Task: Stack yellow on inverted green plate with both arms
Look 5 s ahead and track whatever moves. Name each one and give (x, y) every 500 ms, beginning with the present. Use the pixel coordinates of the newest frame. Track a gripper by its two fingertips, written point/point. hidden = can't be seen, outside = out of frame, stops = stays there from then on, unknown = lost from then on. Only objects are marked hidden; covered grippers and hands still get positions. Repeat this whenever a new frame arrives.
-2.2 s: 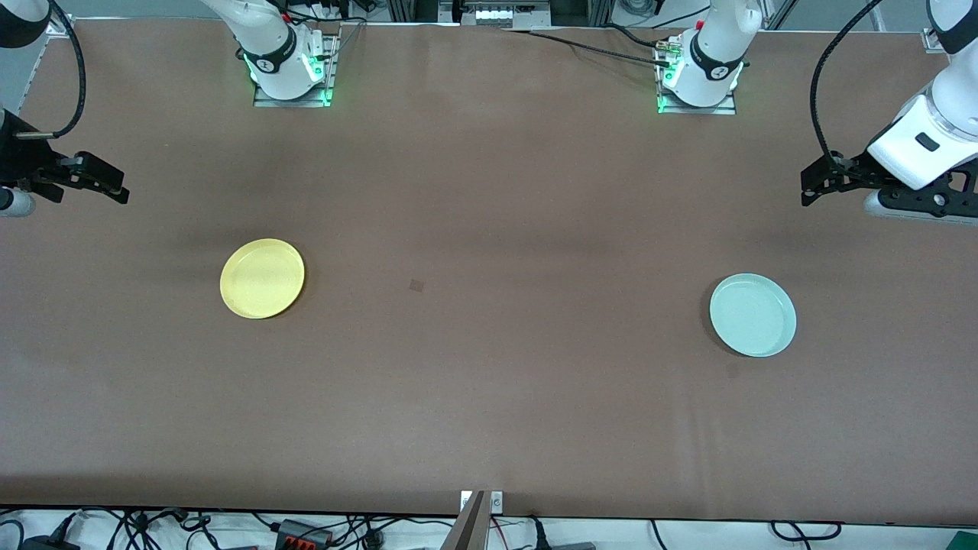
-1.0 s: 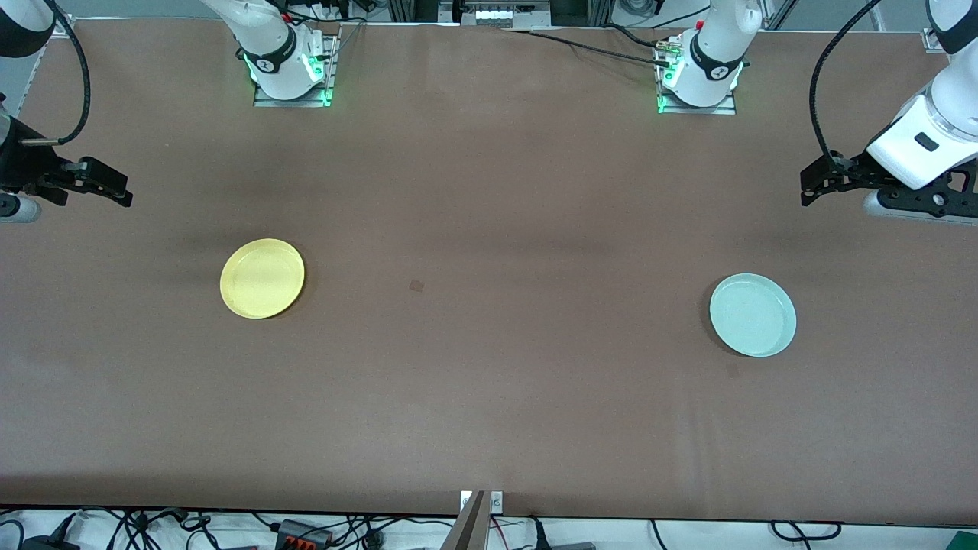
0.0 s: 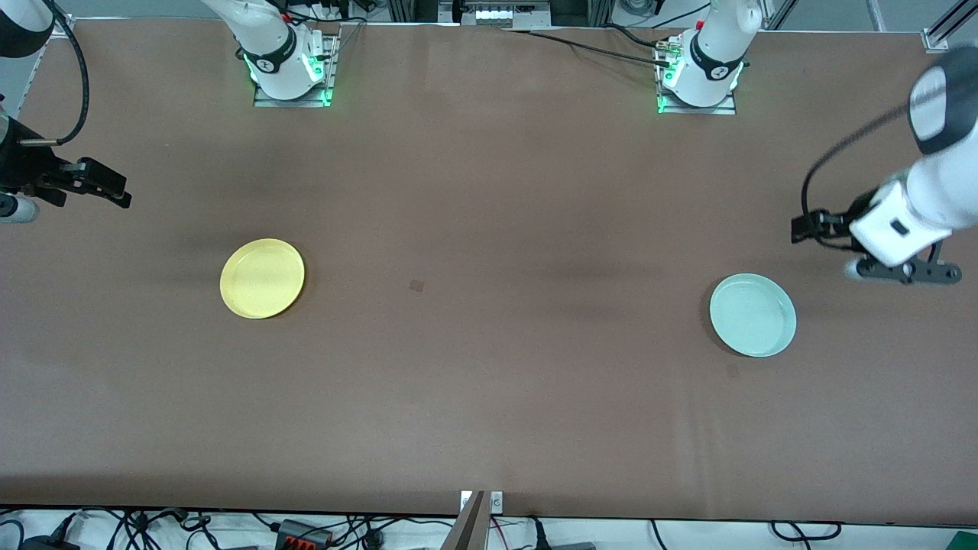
pale green plate: (753, 315) (753, 315) (753, 315) (753, 315) (749, 311) (726, 289) (702, 267) (644, 260) (597, 263) (581, 264) (574, 264)
robot's left gripper: (794, 236)/(849, 240) (796, 303)/(841, 301) (775, 314)/(814, 321) (778, 322)/(812, 333) (792, 324)/(797, 326) (789, 323)/(790, 324) (769, 286)/(771, 287) (687, 248)/(688, 248) (633, 244)/(634, 243) (601, 234)/(602, 233) (598, 232)/(598, 231)
robot's right gripper: (66, 201)/(125, 202) (68, 202)/(127, 203) (71, 204)/(130, 205) (71, 204)/(130, 205) (71, 204)/(130, 205) (72, 204)/(131, 205) (88, 211)/(144, 212) (122, 236)/(170, 239) (174, 261)/(215, 263) (198, 272)/(232, 274) (213, 271)/(231, 272)

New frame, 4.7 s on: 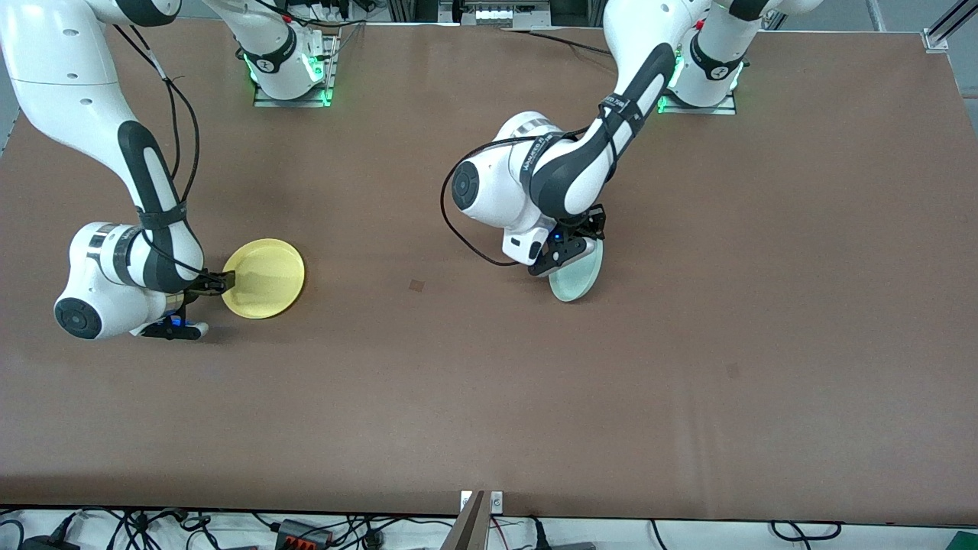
yellow plate: (261, 278) (260, 282) (258, 286) (259, 288) (265, 287) (271, 286) (313, 279) (404, 261) (461, 255) (491, 266) (498, 264)
pale green plate: (578, 264) (572, 263) (566, 262) (551, 263) (526, 267) (500, 270) stops
robot's left gripper: (600, 235)/(601, 234) (596, 230)/(597, 229) (579, 227)/(586, 223) (520, 238)/(553, 224) (466, 246)/(507, 234) (458, 263)/(499, 251) (552, 260)/(601, 256) (682, 253)/(740, 257) (773, 223)/(835, 232) (817, 211)/(878, 216) (816, 206)/(877, 211)
robot's right gripper: (204, 272)/(231, 274) (220, 272)/(228, 272) (223, 279)/(224, 279) (209, 286)/(210, 286) (208, 286)/(209, 285) (219, 289)/(220, 288) (267, 284)/(268, 283) (358, 266)/(359, 266) (418, 261)/(419, 261) (449, 266)/(450, 266) (456, 263)/(457, 262)

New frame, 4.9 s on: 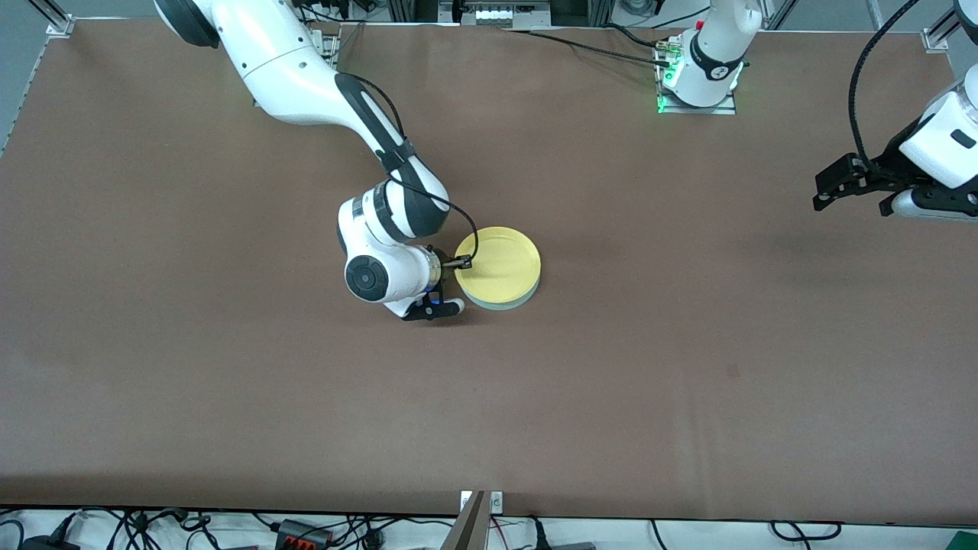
robot's left gripper: (817, 206)/(878, 211) (807, 202)/(868, 209) (802, 199)/(862, 207) stops
robot's right gripper: (455, 263)/(456, 263) (456, 262)/(458, 262) (456, 263)/(457, 263) (449, 269)/(470, 266) (405, 272)/(447, 264) (303, 264)/(354, 256) (227, 282)/(279, 280) (110, 266)/(167, 272) (51, 251)/(114, 252) (60, 239)/(123, 240) (77, 209)/(138, 209)

